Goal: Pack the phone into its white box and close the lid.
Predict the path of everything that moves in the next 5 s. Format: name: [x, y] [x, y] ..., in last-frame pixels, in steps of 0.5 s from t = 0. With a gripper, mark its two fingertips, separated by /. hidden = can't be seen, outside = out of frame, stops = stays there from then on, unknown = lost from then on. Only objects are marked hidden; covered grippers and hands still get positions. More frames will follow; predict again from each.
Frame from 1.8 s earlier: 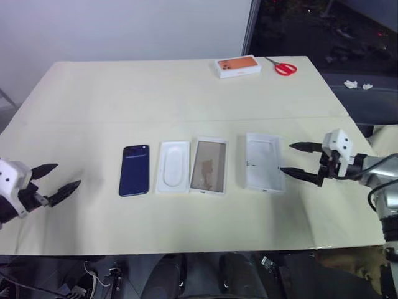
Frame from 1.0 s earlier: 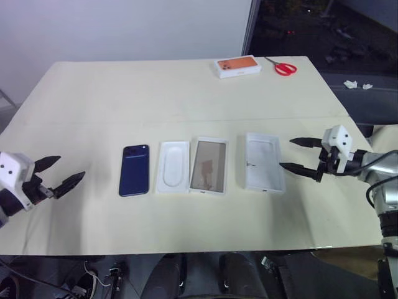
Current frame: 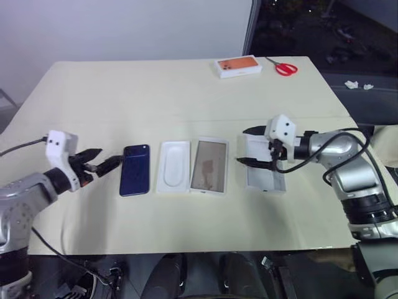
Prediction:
white insert tray: [173, 166] [173, 166] [173, 166] [176, 167] [176, 162] [159, 151] [158, 146] [161, 140] [174, 140] [189, 147] [194, 153]
white box base with brown interior: [209, 166] [209, 166] [209, 166] [210, 166] [215, 166] [216, 166] [211, 163] [202, 159] [195, 157] stops
left gripper: [103, 149]/[124, 157] [155, 157]/[158, 161] [178, 157]/[173, 161] [177, 163]/[173, 167] [170, 165]/[167, 167] [153, 155]/[151, 158] [152, 150]/[150, 153] [154, 146]/[152, 148] [166, 145]/[164, 148] [182, 151]/[179, 153] [190, 151]/[187, 154]
right gripper: [242, 132]/[236, 159] [229, 136]/[224, 164] [225, 137]/[220, 165] [225, 135]/[220, 163] [225, 135]/[219, 163] [214, 152]/[210, 180] [208, 171]/[204, 185] [198, 176]/[194, 188] [202, 155]/[198, 173] [220, 143]/[215, 159] [219, 142]/[214, 159]

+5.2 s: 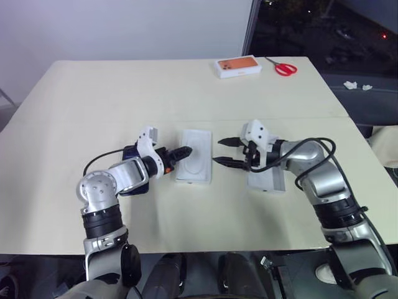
left gripper: [192, 149]/[189, 153] [173, 143]/[171, 147] [141, 135]/[154, 139] [134, 134]/[149, 138] [134, 133]/[149, 137] [136, 134]/[151, 139] [131, 138]/[146, 142] [118, 148]/[131, 149] [107, 165]/[103, 169] [120, 168]/[117, 172] [130, 167]/[126, 173]
right gripper: [218, 142]/[212, 159] [205, 126]/[197, 142] [193, 140]/[190, 146] [186, 152]/[185, 155] [188, 137]/[187, 141] [185, 151]/[183, 154] [181, 150]/[180, 154] [176, 144]/[173, 148] [146, 161]/[144, 168] [150, 163]/[149, 168] [150, 165]/[148, 171]

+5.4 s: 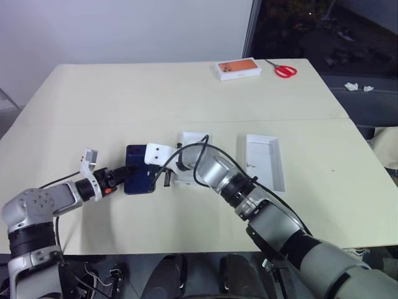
dark blue phone: [140, 169] [140, 170] [142, 177] [138, 174] [133, 169] [130, 166] [131, 164] stops
left gripper: [138, 167]/[133, 173] [139, 171]/[135, 176] [140, 180]/[136, 184] [136, 178]/[133, 181] [131, 172]/[128, 176] [129, 168]/[126, 172] [129, 166]/[127, 170] stops
right gripper: [150, 167]/[148, 173] [150, 167]/[148, 173] [153, 163]/[152, 169] [164, 166]/[163, 175] [177, 172]/[174, 183] [183, 176]/[182, 184] [184, 176]/[182, 187] [181, 163]/[179, 170] [182, 162]/[181, 166] [182, 160]/[181, 164] [185, 168]/[183, 181]

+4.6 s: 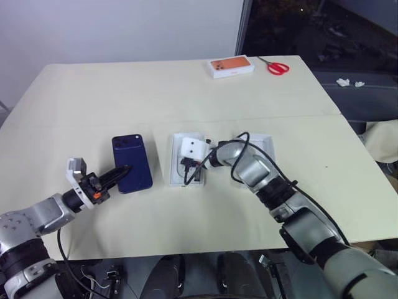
right gripper: [182, 159]/[180, 163] [186, 170]/[183, 185] [185, 176]/[183, 191] [185, 176]/[183, 191] [185, 177]/[183, 188] [184, 178]/[182, 185] [184, 177]/[182, 183] [184, 171]/[182, 182] [183, 162]/[181, 166] [179, 160]/[178, 165] [180, 165]/[178, 178]

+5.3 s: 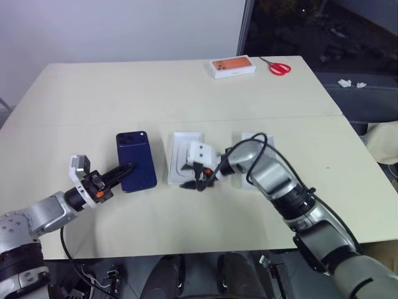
dark blue phone: [136, 161] [135, 161] [136, 159] [135, 158] [133, 157] [134, 158] [140, 160] [161, 164] [187, 169] [192, 172] [197, 175]
white insert tray: [186, 156] [185, 157] [186, 157] [186, 157] [191, 160] [195, 171] [195, 174] stops
white box base with brown interior: [186, 158] [185, 158] [186, 158] [186, 158] [191, 161] [195, 172] [195, 175] stops
left gripper: [136, 164]/[133, 168] [135, 164]/[132, 167] [135, 162]/[133, 166] [134, 161]/[132, 165] [132, 160]/[130, 164] [132, 161]/[130, 165] [139, 163]/[136, 166] [159, 167]/[157, 171] [184, 171]/[181, 175] [187, 167]/[183, 174] [189, 163]/[182, 173]
right gripper: [180, 169]/[178, 186] [182, 176]/[181, 193] [182, 175]/[180, 188] [183, 175]/[181, 186] [187, 179]/[185, 191] [190, 191]/[192, 205] [189, 183]/[190, 197] [204, 165]/[201, 183] [229, 150]/[222, 173] [230, 147]/[222, 171] [226, 150]/[219, 172]

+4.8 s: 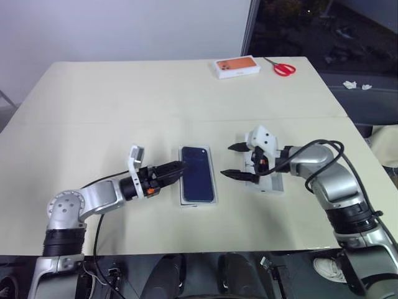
dark blue phone: [197, 174] [201, 174] [208, 172] [217, 170] [229, 169] [227, 169] [225, 168] stops
white insert tray: [197, 174] [202, 173] [208, 171] [217, 170] [229, 169] [228, 168] [225, 167] stops
white box base with brown interior: [197, 175] [202, 174] [208, 173] [217, 171] [229, 170] [228, 169] [225, 168] stops
white box lid: [262, 163] [265, 163] [268, 164] [273, 166] [280, 167] [279, 165] [278, 163] [278, 163] [277, 163] [272, 160] [270, 159]
left gripper: [188, 163]/[183, 173] [191, 165]/[185, 173] [194, 168]/[190, 173] [200, 169]/[197, 172] [211, 168]/[208, 171] [194, 165]/[196, 169] [167, 156]/[177, 160] [161, 148]/[174, 154] [158, 142]/[173, 149] [160, 141]/[175, 147] [161, 141]/[175, 146]
right gripper: [228, 148]/[220, 172] [227, 154]/[222, 172] [228, 161]/[226, 171] [233, 166]/[233, 170] [245, 167]/[245, 170] [251, 160]/[247, 172] [260, 155]/[250, 176] [256, 166]/[246, 178] [255, 173]/[245, 178] [256, 173]/[250, 176] [256, 171]/[252, 174]

